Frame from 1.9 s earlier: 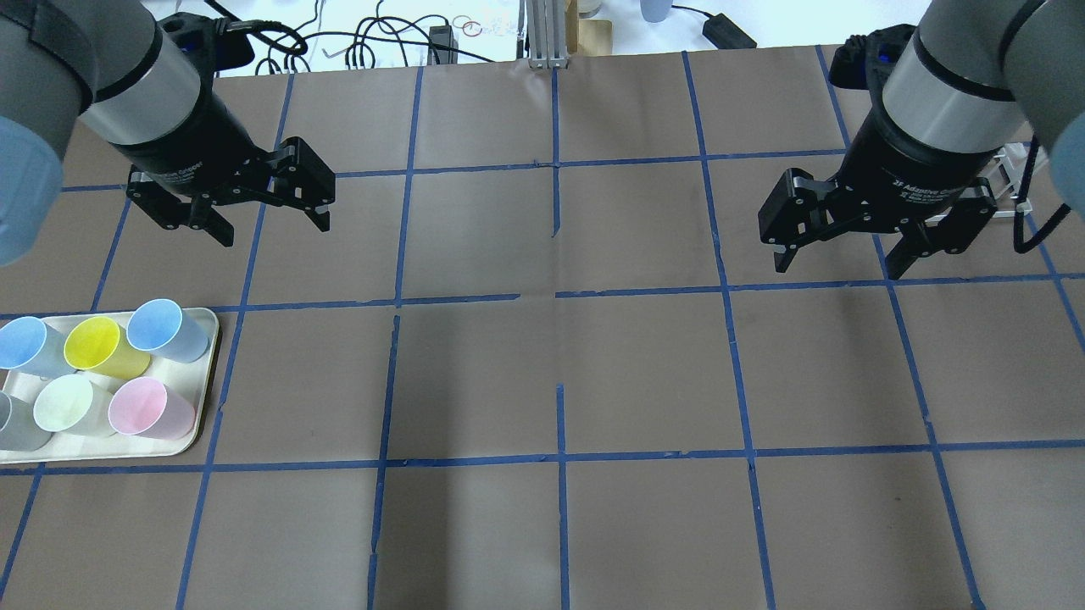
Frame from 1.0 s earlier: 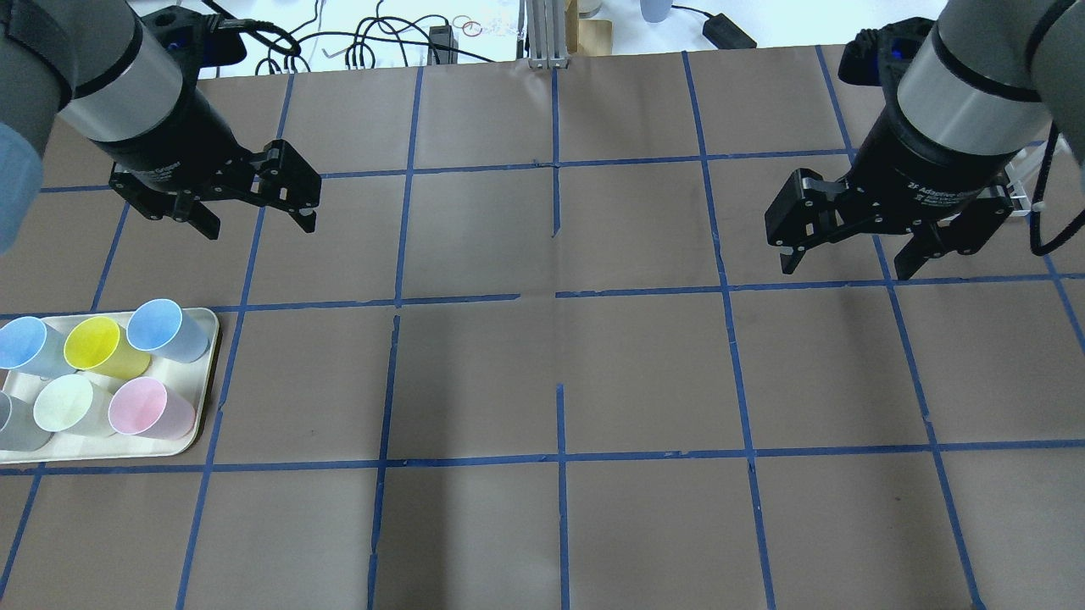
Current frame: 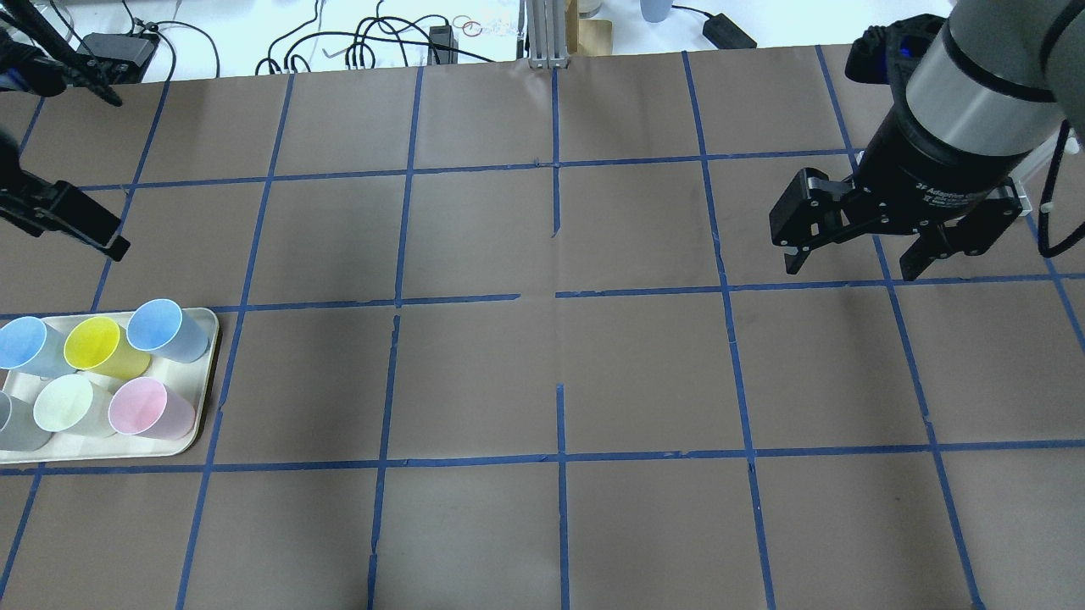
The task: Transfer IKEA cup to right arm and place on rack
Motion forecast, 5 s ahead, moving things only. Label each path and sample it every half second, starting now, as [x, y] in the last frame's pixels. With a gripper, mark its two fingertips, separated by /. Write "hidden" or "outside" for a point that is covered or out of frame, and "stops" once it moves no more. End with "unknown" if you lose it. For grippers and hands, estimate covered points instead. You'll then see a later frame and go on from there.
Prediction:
white plastic cup: [75, 405] [75, 405] [75, 405] [75, 405] [75, 405] [75, 405] [75, 405] [75, 405] [75, 415] [61, 412] [29, 399]
robot's left gripper: [38, 232]/[113, 255] outside/[31, 333] [2, 357]/[50, 382] [10, 374]/[51, 395] [17, 380]/[55, 400] [28, 394]/[62, 414] [41, 402]/[69, 418] [50, 405]/[73, 419] [58, 409]/[65, 414] [45, 408]/[46, 409] outside

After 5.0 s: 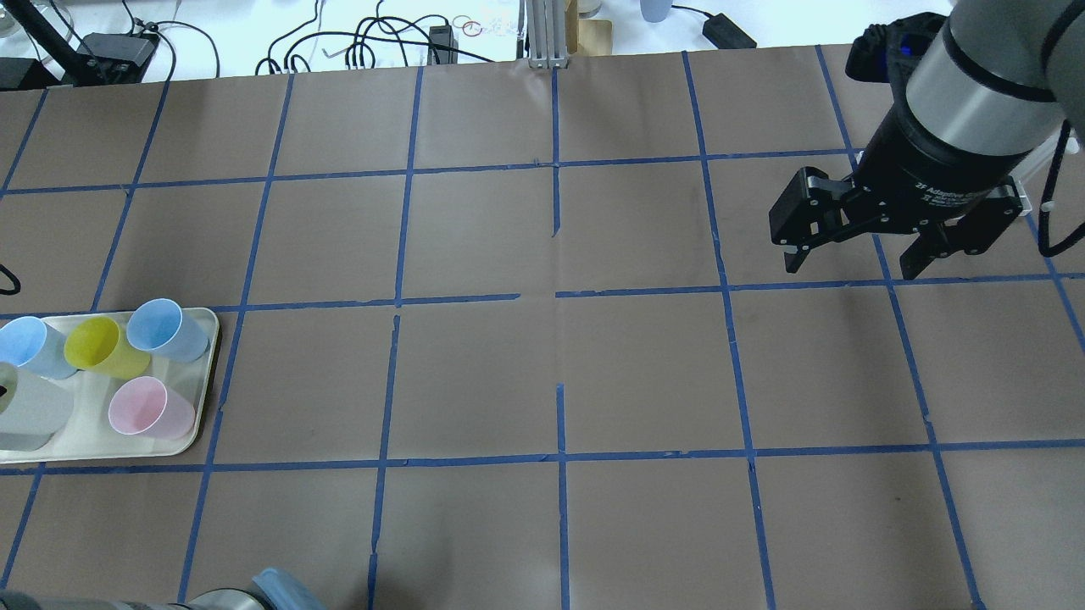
white plastic cup: [29, 400] [66, 336] [235, 232] [373, 138] [458, 88] [529, 56] [564, 60] stops
robot's left gripper: outside [26, 345]/[27, 345] [218, 254]/[219, 253] [366, 170]/[366, 168] [469, 116]/[469, 113] [525, 103]/[525, 100] [556, 112]/[556, 109] stops
robot's right gripper: [795, 263]/[901, 270] [791, 263]/[897, 271] [774, 256]/[878, 266] [645, 194]/[726, 238] [628, 50]/[670, 154] outside/[653, 99] outside/[639, 74] outside/[612, 87] outside/[601, 106] outside/[594, 120] [592, 8]/[584, 105]

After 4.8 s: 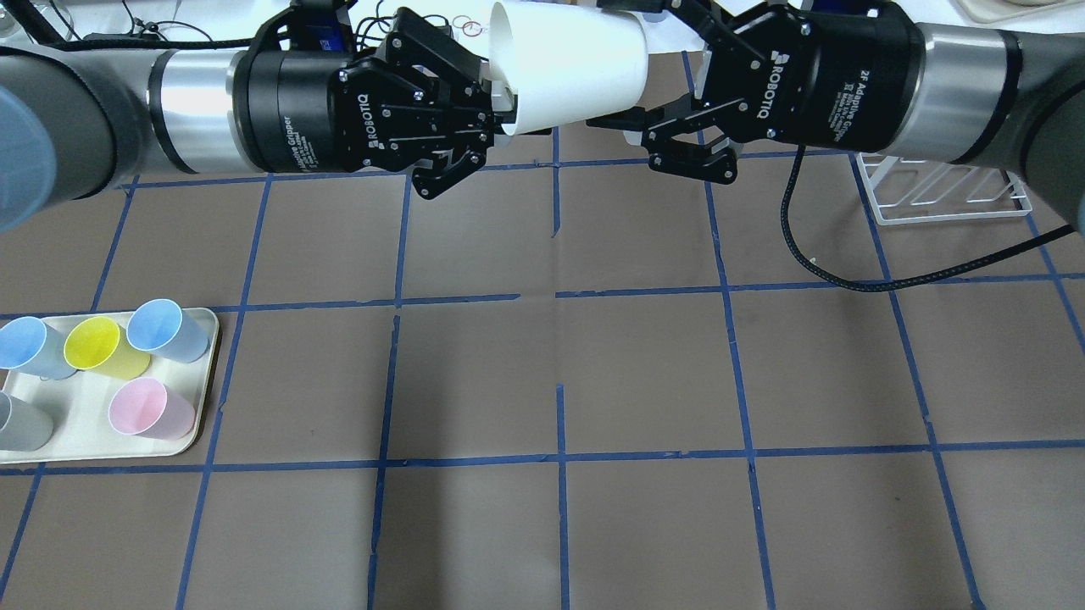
white plastic cup: [568, 64] [581, 51] [611, 33] [668, 51] [726, 128] [803, 202] [894, 195] [949, 168] [993, 146] [1004, 142] [1001, 141]
robot's left gripper: [558, 116]/[558, 112] [558, 115]/[559, 112] [547, 149]/[550, 68] [514, 185]/[535, 84] [425, 232]/[479, 173] [303, 242]/[380, 210] [238, 241]/[325, 222] [233, 233]/[324, 230] stops
robot's right gripper: outside/[588, 112] [594, 5]/[587, 100] outside/[628, 71] outside/[698, 68] [737, 79]/[757, 141] [798, 168]/[842, 195] [882, 165]/[937, 164] [951, 130]/[1012, 120] [980, 118]/[1038, 110] [1003, 112]/[1060, 106] [994, 113]/[1047, 109]

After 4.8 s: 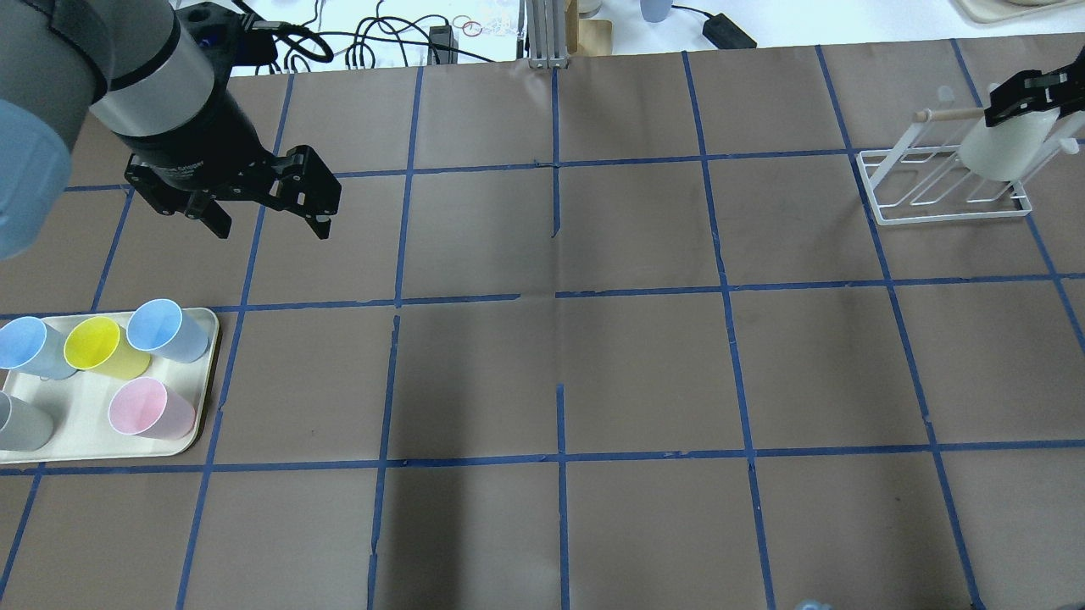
white plastic cup: [1005, 141] [992, 143] [981, 145] [975, 150] [967, 159] [960, 170] [955, 177] [953, 180] [952, 181] [951, 181] hidden
robot's right gripper: [999, 112]/[1054, 108] [984, 114]/[1036, 111] [977, 117]/[1027, 113] [970, 123]/[1019, 122] [962, 134]/[1009, 133] [957, 143]/[1003, 143] [951, 154]/[997, 154] [947, 155]/[1001, 154] [963, 150]/[1034, 148] [993, 188]/[1083, 193] [926, 222]/[1026, 225]

